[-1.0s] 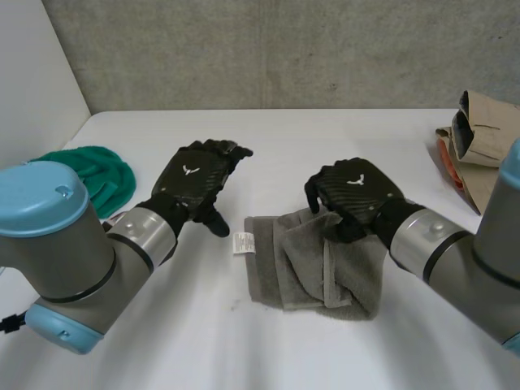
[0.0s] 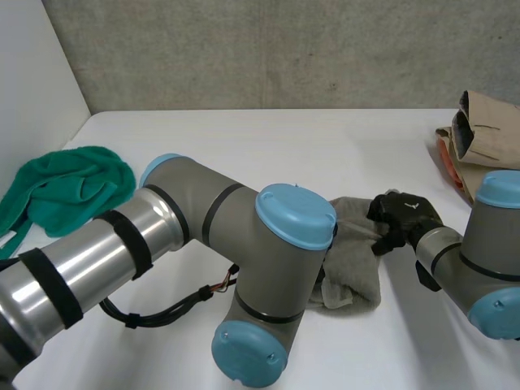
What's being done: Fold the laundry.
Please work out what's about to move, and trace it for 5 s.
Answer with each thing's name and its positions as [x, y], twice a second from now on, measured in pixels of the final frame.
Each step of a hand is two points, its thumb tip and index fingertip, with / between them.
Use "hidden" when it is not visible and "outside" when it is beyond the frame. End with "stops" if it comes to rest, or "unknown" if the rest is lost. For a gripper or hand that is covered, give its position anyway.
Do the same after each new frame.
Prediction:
grey towel: [317, 256] [314, 185] [273, 240] [273, 240] [276, 232] [289, 220] [279, 243] [279, 243] [275, 24] [269, 83] [264, 142]
left black-gloved robot hand: [320, 276]/[333, 232] [247, 151]/[258, 130] [193, 249]/[218, 178] [149, 272]/[159, 204] [182, 288]/[183, 228] [192, 234]/[195, 201] [195, 241]/[213, 208] [185, 237]/[201, 205] outside outside outside
right black-gloved robot hand: [376, 250]/[370, 217] [366, 123]/[362, 104] [311, 193]/[287, 122] [336, 266]/[323, 219] [342, 199]/[335, 177] [387, 178]/[380, 164] [380, 256]/[370, 245] [365, 271]/[353, 236] outside outside outside

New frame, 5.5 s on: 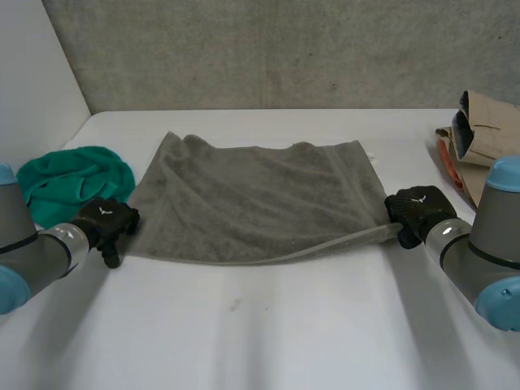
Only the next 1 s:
left black-gloved robot hand: [114, 264]/[134, 226] [127, 242]/[145, 214] [125, 242]/[145, 217]

